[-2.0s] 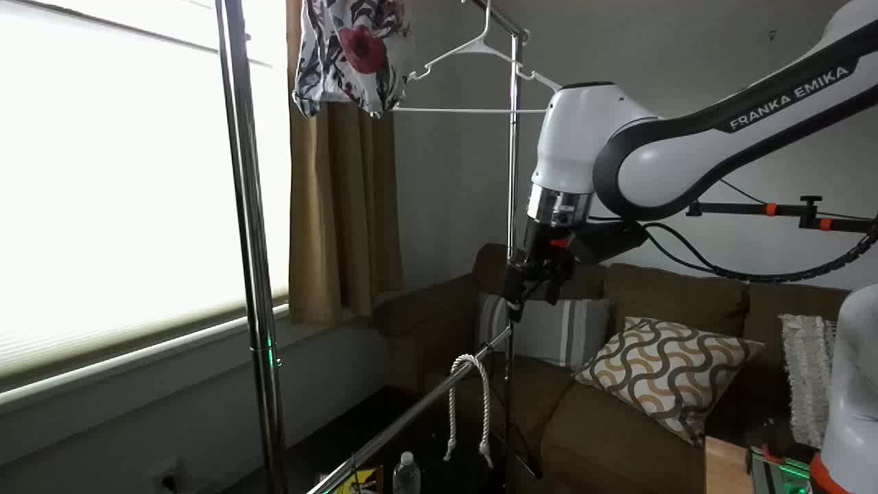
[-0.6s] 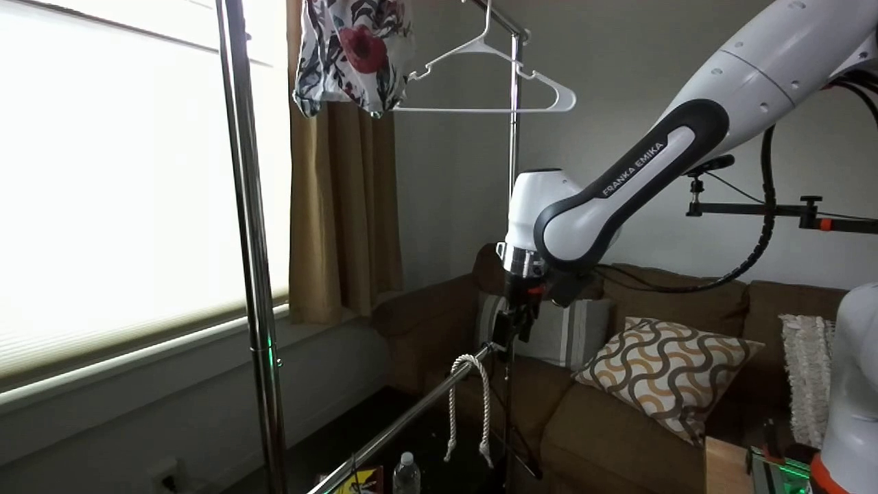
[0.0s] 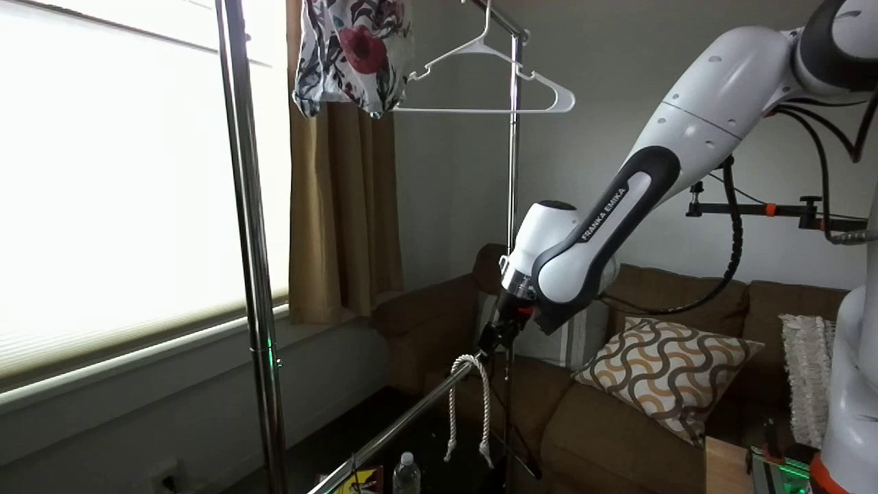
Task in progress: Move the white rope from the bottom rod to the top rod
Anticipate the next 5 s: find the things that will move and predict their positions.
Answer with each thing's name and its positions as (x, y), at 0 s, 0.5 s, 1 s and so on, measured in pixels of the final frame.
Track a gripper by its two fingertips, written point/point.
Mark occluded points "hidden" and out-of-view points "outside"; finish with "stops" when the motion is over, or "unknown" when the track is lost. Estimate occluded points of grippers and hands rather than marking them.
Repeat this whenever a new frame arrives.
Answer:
white rope: (469, 403) (469, 403) (469, 403) (474, 387) (478, 371) (490, 366) (510, 377) (521, 392) (604, 420) (590, 395) (594, 359)
gripper: (505, 347)/(485, 362) (486, 359)/(478, 365) (480, 357)/(470, 364) (472, 361)/(469, 363) (489, 336)/(486, 337) (503, 323)/(500, 324) (538, 353)/(534, 353) (548, 368)/(544, 368) (622, 379)/(617, 379) (610, 351)/(606, 352) (598, 316)/(595, 318)

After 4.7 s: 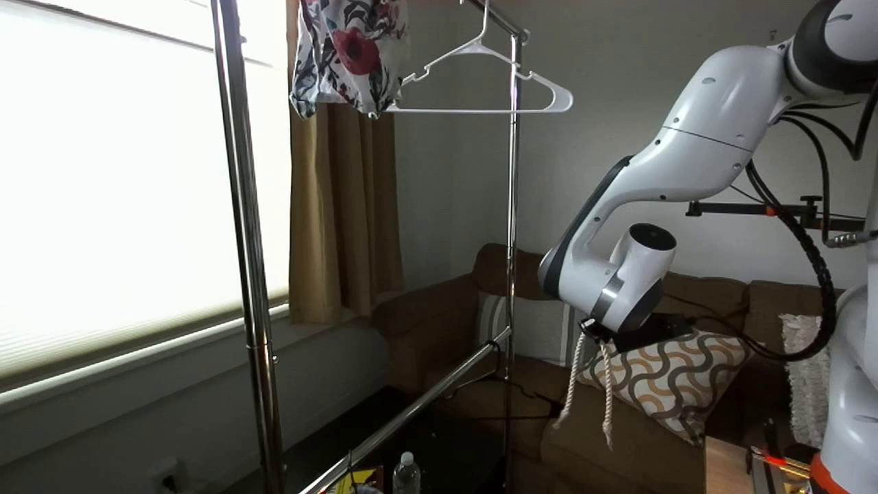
white rope: (587, 379) (600, 341) (606, 322) (608, 299) (613, 258) (620, 199) (621, 156) (611, 110) (595, 62) (581, 46) (565, 47)
gripper: (601, 340)/(597, 341) (608, 303)/(605, 306) (614, 278)/(613, 282) (614, 269)/(612, 272) (629, 225)/(628, 228) (639, 150)/(638, 153) (639, 130)/(638, 133) (636, 74)/(634, 77) (613, 5)/(610, 8) (596, 5)/(594, 9) (575, 3)/(573, 7)

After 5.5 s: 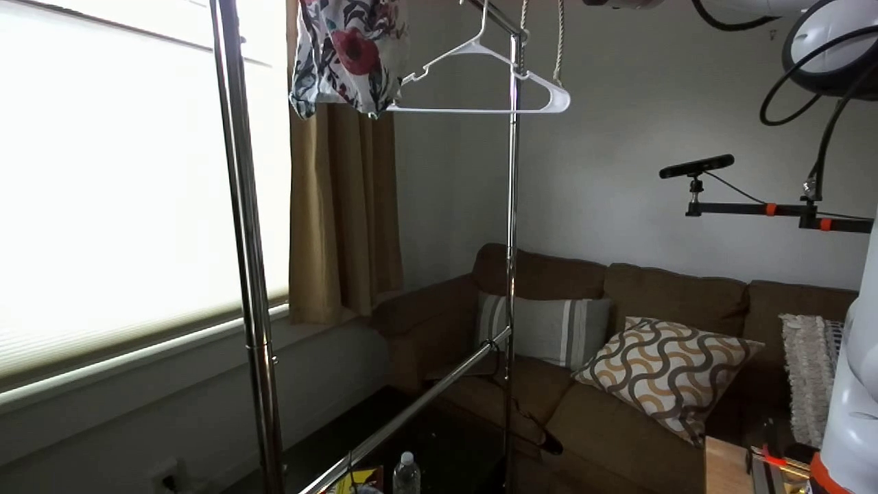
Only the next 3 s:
white rope: (540, 23) (534, 34) (528, 44) (527, 61) (520, 67) (512, 70) (508, 71)
gripper: outside outside outside (537, 18)/(536, 22) (529, 20)/(528, 23) (538, 20)/(535, 30) (562, 6)/(554, 32)

